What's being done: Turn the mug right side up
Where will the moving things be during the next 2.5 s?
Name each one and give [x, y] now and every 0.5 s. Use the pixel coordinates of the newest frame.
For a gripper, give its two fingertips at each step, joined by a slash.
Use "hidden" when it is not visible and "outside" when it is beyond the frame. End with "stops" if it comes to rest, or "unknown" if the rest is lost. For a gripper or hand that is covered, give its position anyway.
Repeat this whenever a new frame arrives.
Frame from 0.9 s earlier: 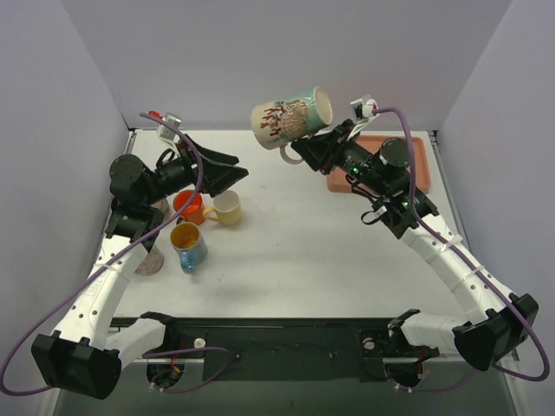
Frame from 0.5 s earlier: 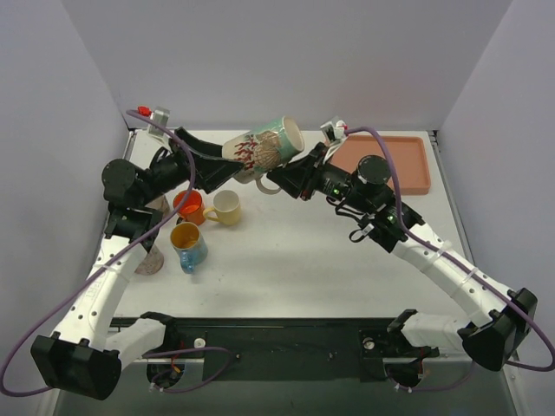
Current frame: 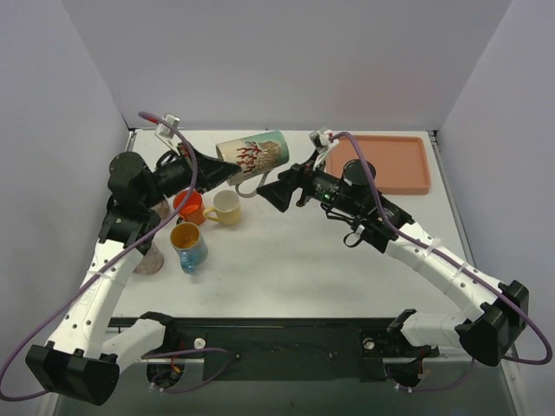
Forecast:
cream and green coral-patterned mug: [252, 159] [235, 236] [236, 242] [234, 240] [238, 233] [238, 232]
robot's left gripper: [239, 165]/[239, 165] [239, 228]/[239, 228] [247, 239]/[247, 239] [245, 238]/[246, 239] [241, 228]/[254, 233] [170, 178]/[190, 177]
robot's right gripper: [259, 188]/[278, 174] [329, 188]/[362, 182] [340, 205]/[373, 199] [344, 208]/[378, 203] [345, 208]/[379, 202] [373, 206]/[408, 210]

